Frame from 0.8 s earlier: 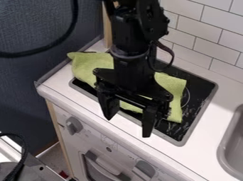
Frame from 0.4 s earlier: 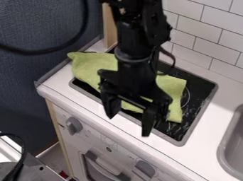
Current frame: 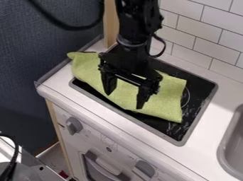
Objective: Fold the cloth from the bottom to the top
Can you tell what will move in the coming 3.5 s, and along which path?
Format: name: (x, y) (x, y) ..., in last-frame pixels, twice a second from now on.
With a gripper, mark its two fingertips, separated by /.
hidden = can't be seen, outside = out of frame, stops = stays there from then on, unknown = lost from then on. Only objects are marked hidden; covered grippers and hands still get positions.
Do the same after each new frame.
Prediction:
green cloth: (130, 84) (130, 82) (130, 80) (137, 73) (151, 64) (157, 65) stops
black robot gripper: (108, 95)/(139, 109) (111, 94)/(139, 106) (113, 93)/(139, 103) (123, 83)/(147, 92) (142, 71)/(164, 79) (157, 71)/(178, 81) (170, 63)/(193, 78) (181, 56)/(205, 75)

